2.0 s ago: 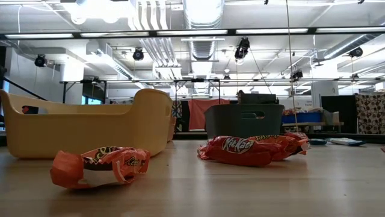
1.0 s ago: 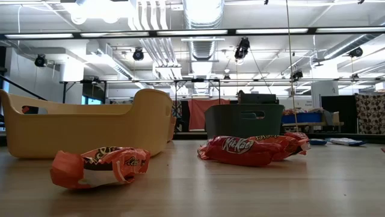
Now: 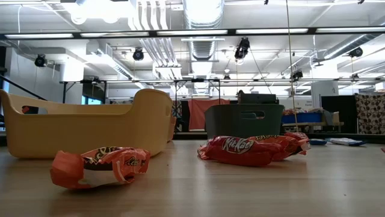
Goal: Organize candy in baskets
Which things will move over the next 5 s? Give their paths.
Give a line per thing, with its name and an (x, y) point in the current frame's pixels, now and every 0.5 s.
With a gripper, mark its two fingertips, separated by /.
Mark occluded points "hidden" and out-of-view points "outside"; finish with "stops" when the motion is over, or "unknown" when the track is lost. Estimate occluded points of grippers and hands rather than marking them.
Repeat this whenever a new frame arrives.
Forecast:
flat orange candy bar: hidden hidden (45, 54) (101, 87) (105, 99) hidden hidden hidden hidden hidden hidden
robot's left gripper: outside outside (35, 64)/(35, 64) (83, 96)/(83, 96) (87, 100)/(82, 102) (79, 89)/(69, 91) (84, 16)/(69, 10) (99, 7)/(92, 2) (105, 9)/(100, 5) (107, 17)/(102, 13) (107, 20)/(102, 17)
robot's right gripper: outside outside outside outside outside outside/(322, 12) (346, 32)/(347, 40) (373, 94)/(376, 94) outside outside outside

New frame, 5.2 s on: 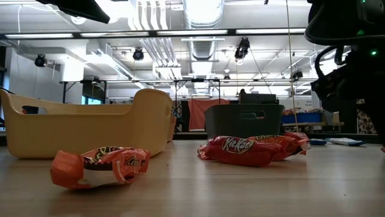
red candy bar: hidden hidden (305, 45) (238, 1) (199, 24) (178, 48) (160, 70) hidden hidden hidden hidden
robot's left gripper: (107, 20)/(102, 17) (107, 20)/(102, 17) (107, 20)/(102, 17) (107, 20)/(102, 17) (92, 45)/(89, 42) (57, 65)/(50, 61) (53, 66)/(46, 62) (48, 66)/(40, 62) (47, 66)/(40, 62) (36, 67)/(27, 62) outside
robot's right gripper: outside (360, 126)/(360, 126) (292, 51)/(293, 51) outside (195, 10)/(195, 11) (177, 34)/(178, 34) (159, 56)/(160, 56) (152, 70)/(152, 70) (152, 74)/(156, 75) (152, 72)/(161, 73) (167, 41)/(174, 44)

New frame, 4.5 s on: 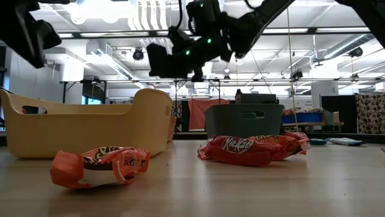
robot's left gripper: (36, 67)/(27, 62) outside outside outside outside outside outside outside outside outside outside
robot's right gripper: (152, 72)/(161, 73) (167, 41)/(174, 44) (194, 2)/(197, 10) outside/(203, 3) outside/(203, 4) outside/(204, 7) (203, 3)/(205, 11) stops

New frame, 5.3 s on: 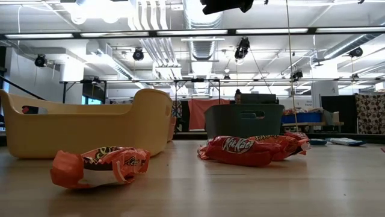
crumpled orange candy packet: hidden hidden (95, 34) (101, 73) hidden hidden hidden hidden hidden hidden hidden
robot's left gripper: outside outside (111, 38)/(103, 39) (118, 87)/(112, 86) (119, 92)/(112, 91) (127, 86)/(116, 84) (125, 51)/(110, 44) (121, 13)/(114, 1) (124, 8)/outside (125, 16)/(122, 5) (127, 20)/(123, 10)
robot's right gripper: (203, 4)/(205, 13) (204, 4)/(206, 12) outside/(209, 8) (220, 7)/(221, 17) (221, 8)/(223, 18) (237, 26)/(239, 35) (273, 61)/(276, 62) (282, 74)/(286, 73) (294, 74)/(301, 74) (321, 100)/(329, 101) (340, 126)/(350, 125)

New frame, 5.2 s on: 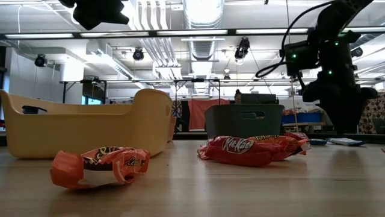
white and blue candy bar: (345, 142) (342, 142) (339, 142) (334, 142) (327, 140) (327, 142) (326, 142) (324, 139) (315, 127) (283, 94) (243, 73)
dark blue candy packet: (317, 142) (314, 142) (311, 142) (306, 142) hidden hidden hidden hidden hidden hidden hidden
robot's right gripper: (342, 132)/(352, 130) (345, 140)/(355, 137) (342, 143)/(347, 142) (339, 141)/(341, 141) (328, 134)/(331, 133) (308, 131)/(317, 131) (309, 141)/(317, 140) (311, 142)/(315, 142) (307, 130)/(309, 130) (262, 83)/(263, 85) (228, 69)/(229, 72)

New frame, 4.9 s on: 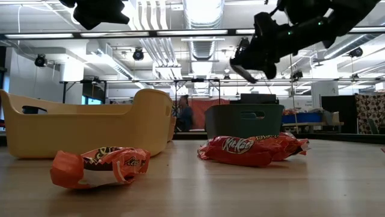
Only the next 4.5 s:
robot's right gripper: (230, 64)/(231, 66) (226, 87)/(227, 88) (225, 85)/(228, 90) (229, 63)/(228, 73) (252, 21)/(242, 34) (277, 6)/(263, 21) (301, 40)/(287, 53) (296, 106)/(282, 110) (293, 140)/(280, 137) (292, 146)/(289, 145)

